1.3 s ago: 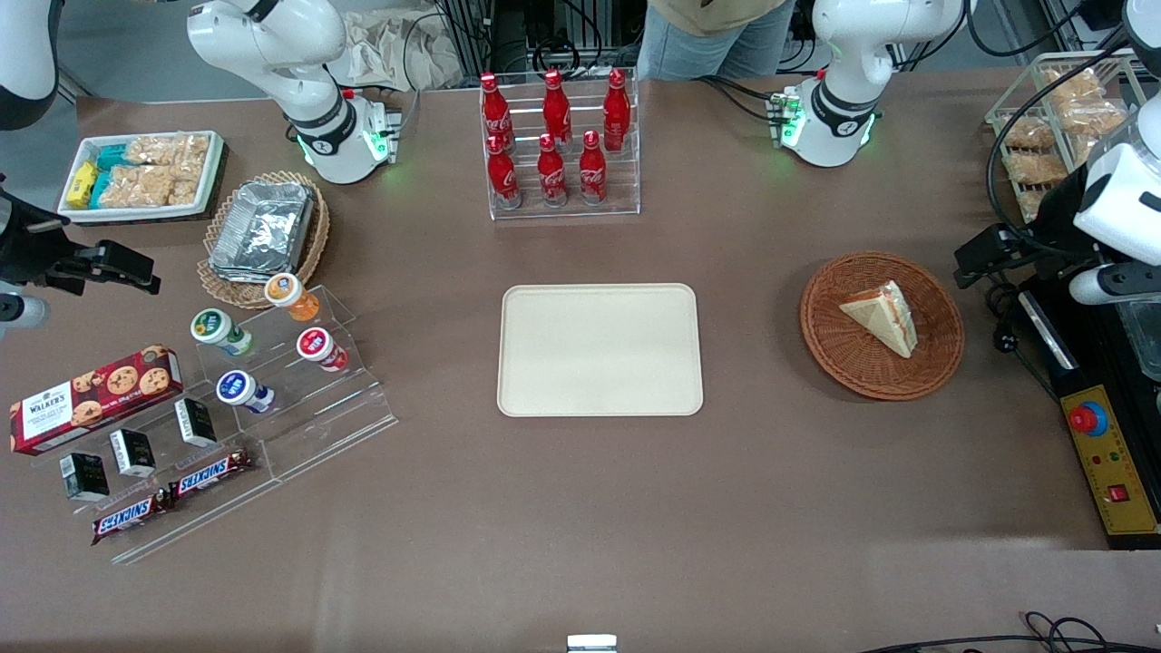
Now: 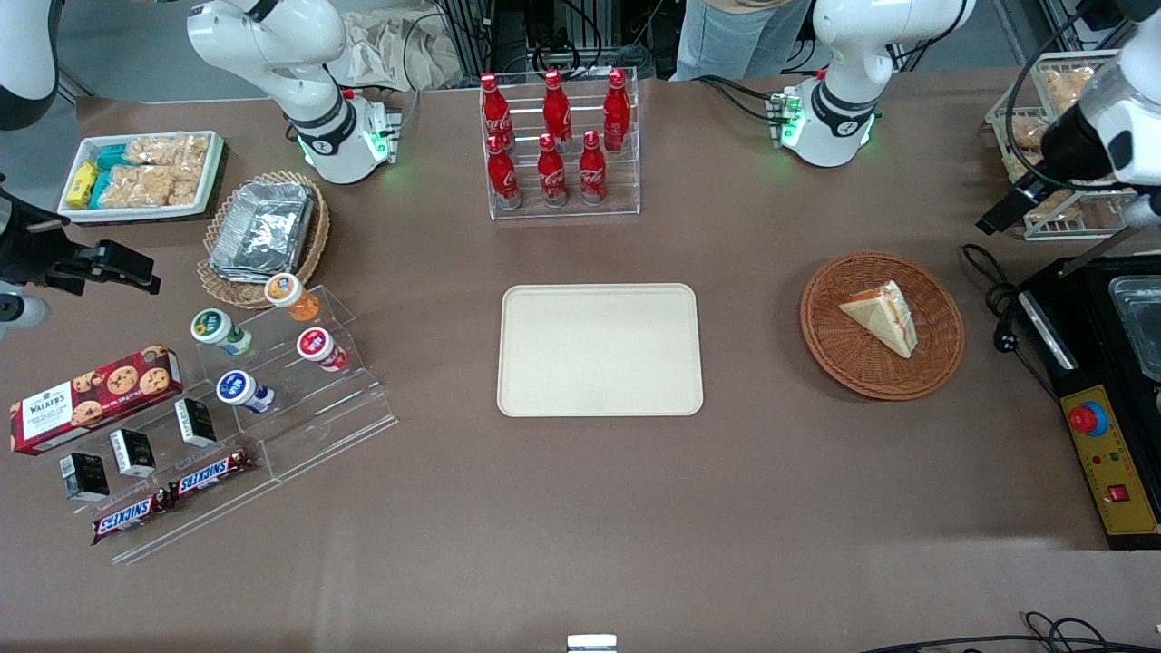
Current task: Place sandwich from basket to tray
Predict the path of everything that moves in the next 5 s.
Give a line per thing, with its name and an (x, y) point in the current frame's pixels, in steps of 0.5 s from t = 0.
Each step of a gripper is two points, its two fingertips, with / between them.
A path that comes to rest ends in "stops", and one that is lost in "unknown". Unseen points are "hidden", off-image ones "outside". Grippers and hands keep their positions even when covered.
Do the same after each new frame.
triangular sandwich: (883, 316) (883, 316) (883, 316) (883, 316) (883, 316) (883, 317) (883, 318) (882, 319) (907, 302) (845, 289) (765, 300)
gripper: (986, 232)/(1030, 191) (956, 231)/(989, 189) (917, 274)/(946, 237) (891, 307)/(918, 272) (875, 323)/(900, 289) (868, 329)/(892, 296) (869, 327)/(884, 305) (871, 324)/(880, 311) (894, 299)/(903, 290) (835, 273)/(849, 268) (754, 262)/(769, 259)

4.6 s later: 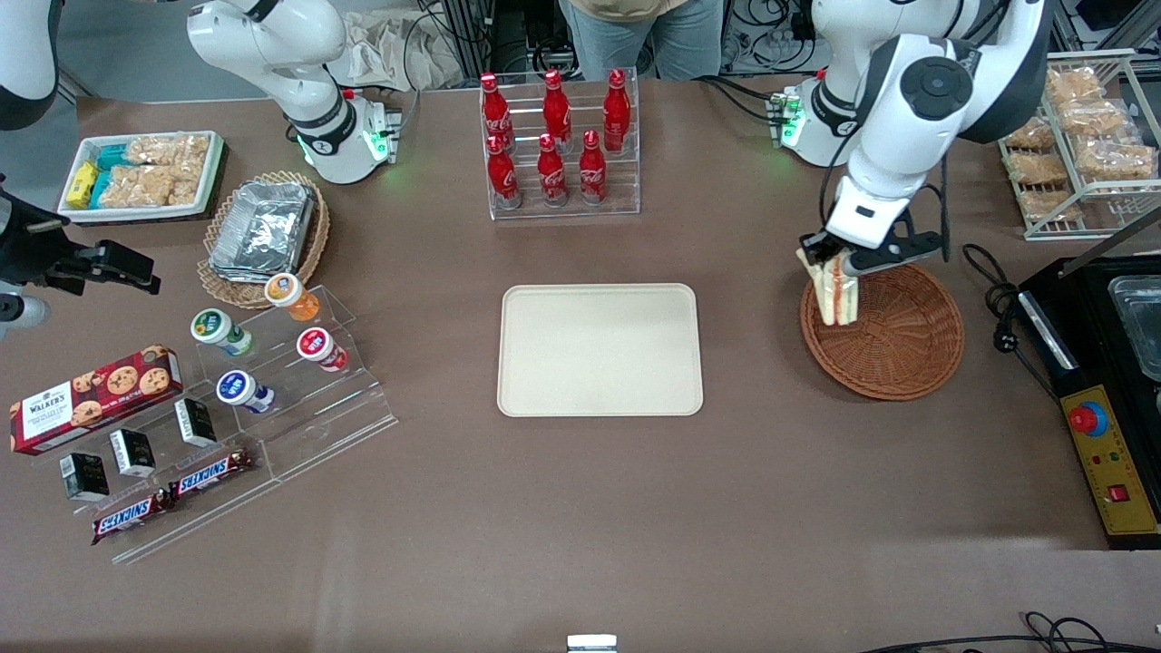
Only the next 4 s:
triangular sandwich: (831, 287) (747, 304) (692, 324) (681, 339) stops
gripper: (819, 268)/(833, 264) (733, 269)/(748, 267) (681, 295)/(695, 293) (672, 323)/(685, 322) (669, 330)/(681, 329) (660, 332)/(694, 330) (670, 327)/(724, 323) (777, 333)/(843, 329) (883, 332)/(950, 319)

